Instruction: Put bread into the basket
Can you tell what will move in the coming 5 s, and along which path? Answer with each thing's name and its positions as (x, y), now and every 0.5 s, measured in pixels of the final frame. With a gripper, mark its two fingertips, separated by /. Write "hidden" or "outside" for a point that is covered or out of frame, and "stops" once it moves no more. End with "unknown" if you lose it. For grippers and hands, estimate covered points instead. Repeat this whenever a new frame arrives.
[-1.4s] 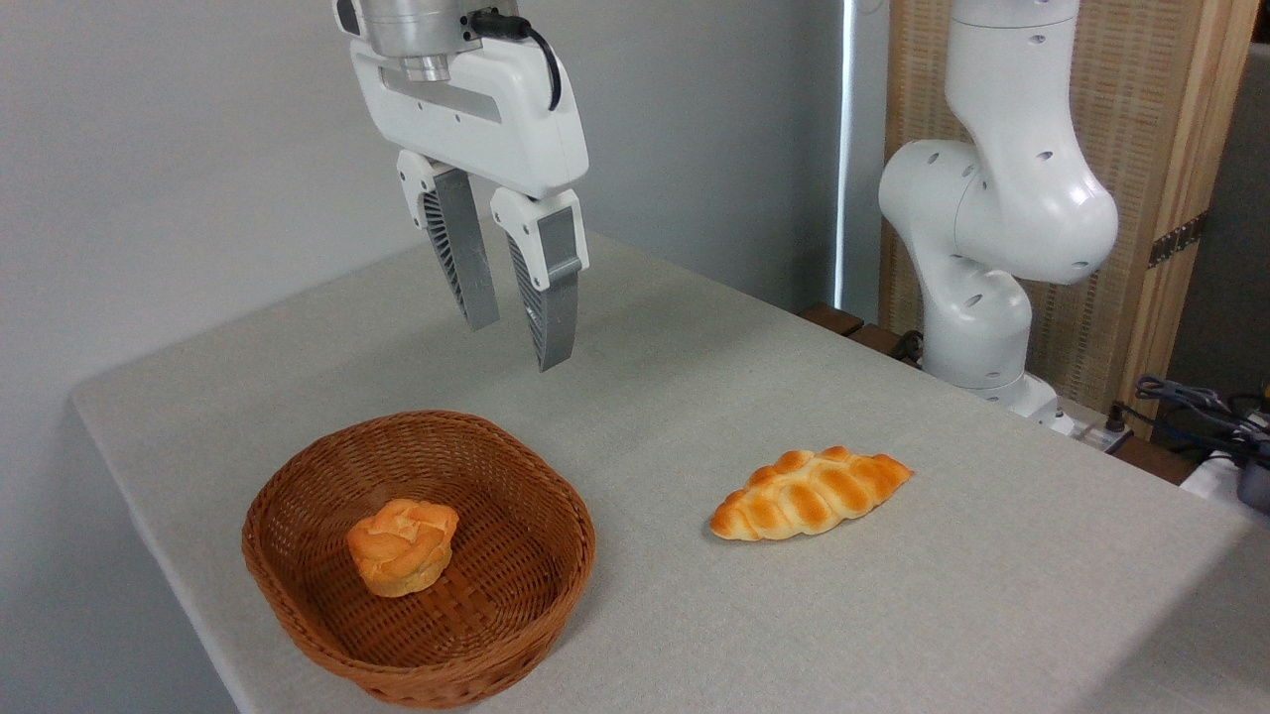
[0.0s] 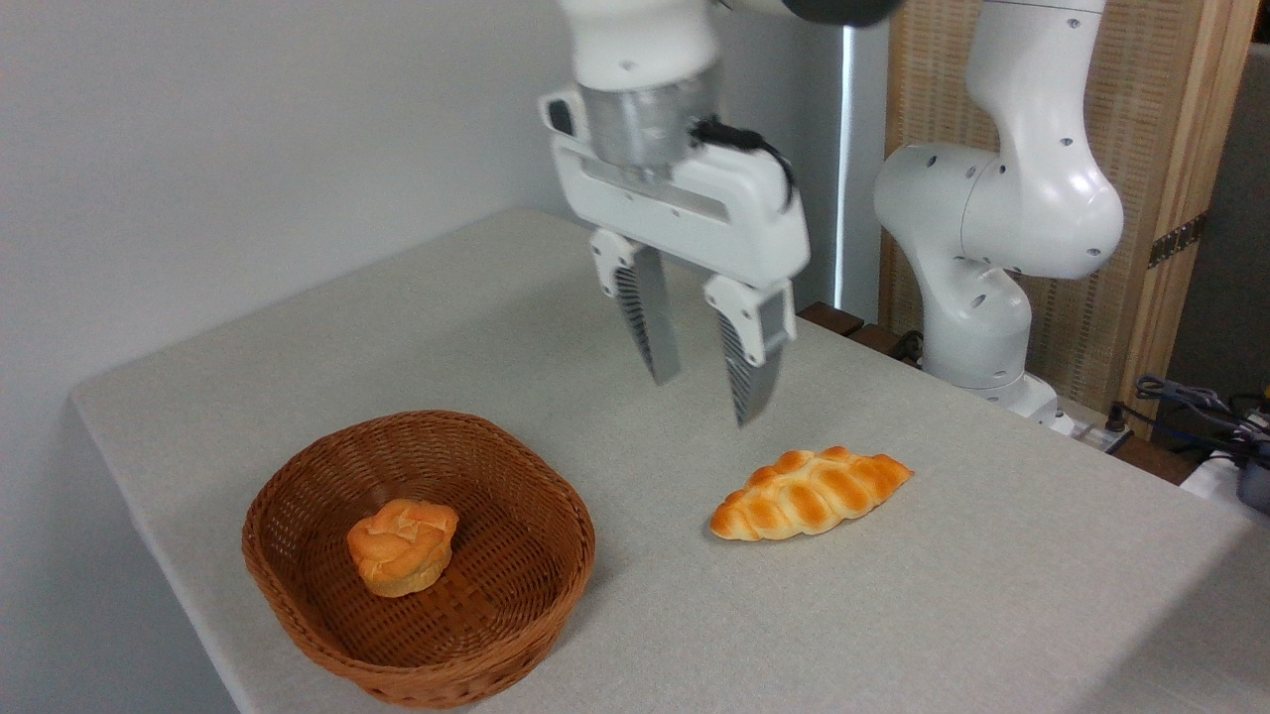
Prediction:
long golden croissant bread: (810, 494) (810, 494) (810, 494) (810, 494) (810, 494) (810, 493) (809, 492) (808, 490) (750, 468) (550, 424) (437, 545)
white gripper with gray fingers: (665, 379)/(748, 422) (730, 407)/(786, 464) (776, 429)/(823, 491) (796, 446)/(843, 504) (800, 456)/(846, 511) (796, 464)/(839, 518) (796, 475)/(828, 516) (799, 483)/(819, 507) (748, 456)/(766, 478) (556, 411)/(574, 434) (447, 524)/(464, 551)

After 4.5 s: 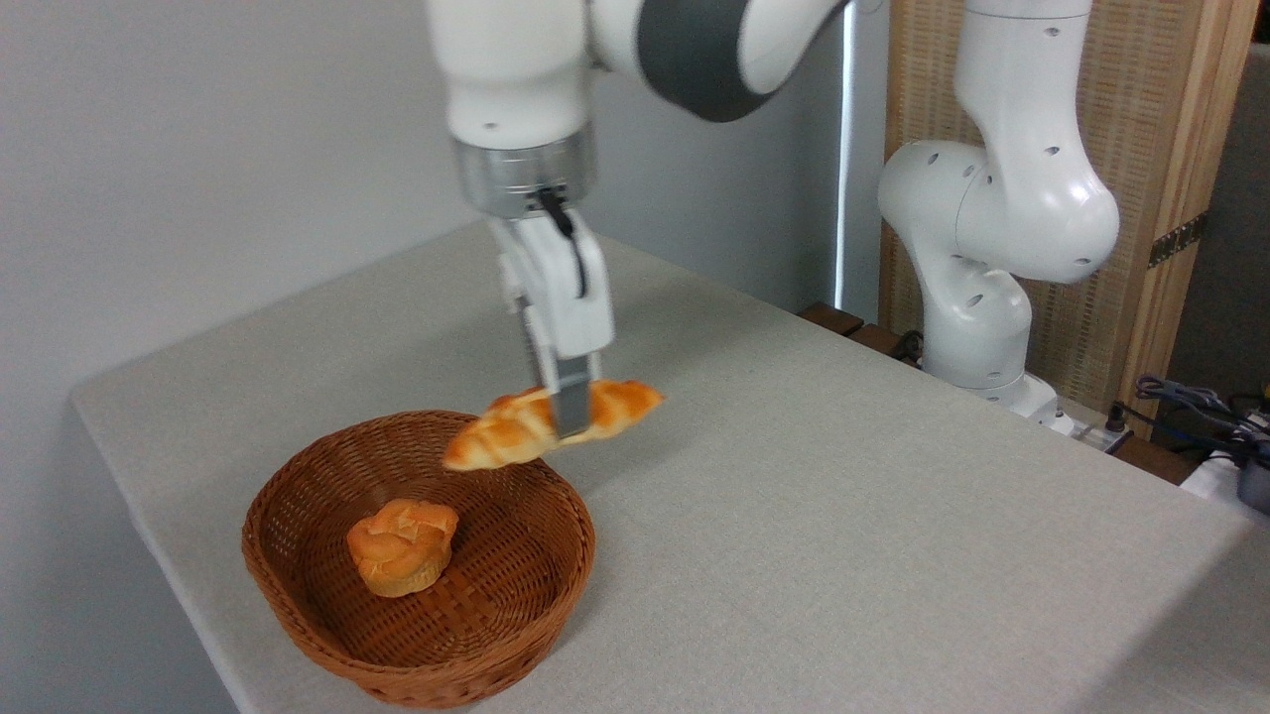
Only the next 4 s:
long golden croissant bread: (550, 424) (437, 545) (433, 555) (433, 579) (434, 588) (435, 598) stops
white gripper with gray fingers: (556, 411)/(574, 434) (447, 524)/(464, 551) (441, 532)/(464, 567) (423, 510)/(468, 571) (435, 454)/(488, 513) (447, 398)/(508, 455) (459, 348)/(526, 403) (492, 323)/(554, 372) (512, 321)/(578, 367)

